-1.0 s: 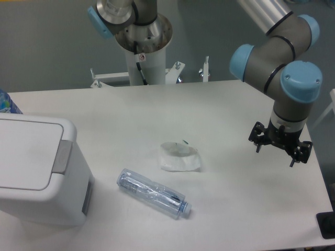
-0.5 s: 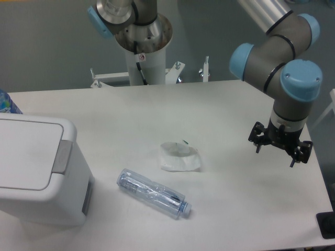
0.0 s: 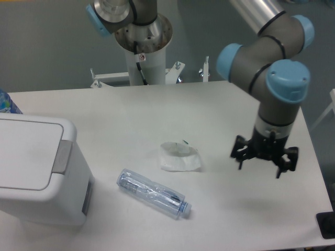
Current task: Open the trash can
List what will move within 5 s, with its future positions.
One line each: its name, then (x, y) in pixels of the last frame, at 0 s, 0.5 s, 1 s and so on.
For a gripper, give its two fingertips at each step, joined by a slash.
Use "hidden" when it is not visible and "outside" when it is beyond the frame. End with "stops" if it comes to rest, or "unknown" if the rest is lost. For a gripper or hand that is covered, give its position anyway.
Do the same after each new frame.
gripper: (279, 174)/(244, 166) (221, 184)/(184, 182) (148, 180)/(107, 175) (107, 169)/(66, 161) (105, 171)/(64, 164) (105, 172)/(64, 164) (105, 170)/(64, 162) (108, 170)/(68, 162) (113, 169)/(72, 162) (151, 163)/(110, 160) (202, 163)/(162, 161)

